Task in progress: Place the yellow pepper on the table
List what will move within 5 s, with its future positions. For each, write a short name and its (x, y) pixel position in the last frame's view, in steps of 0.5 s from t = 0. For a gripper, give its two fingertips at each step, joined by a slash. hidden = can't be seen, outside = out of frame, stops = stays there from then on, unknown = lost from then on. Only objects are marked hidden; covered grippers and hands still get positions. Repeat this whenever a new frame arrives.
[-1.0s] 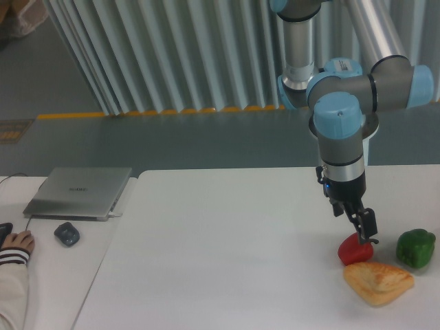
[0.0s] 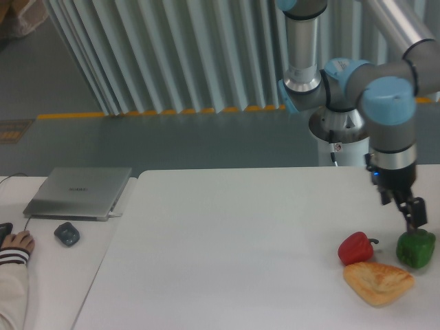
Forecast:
gripper: (408, 231)/(381, 206) outside outside outside outside outside outside outside outside outside outside

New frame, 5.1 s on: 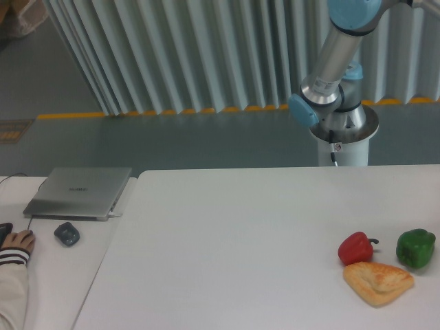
yellow bell pepper: hidden hidden hidden hidden (358, 234) (332, 253) (325, 262) (325, 267) (324, 270) stops
gripper: outside outside outside (422, 219)/(410, 208) (371, 234)/(359, 225) (347, 250)/(334, 243) (339, 260)/(328, 252) (354, 262)/(327, 245) (357, 260)/(327, 242) (393, 235)/(366, 210) (404, 195)/(379, 168)

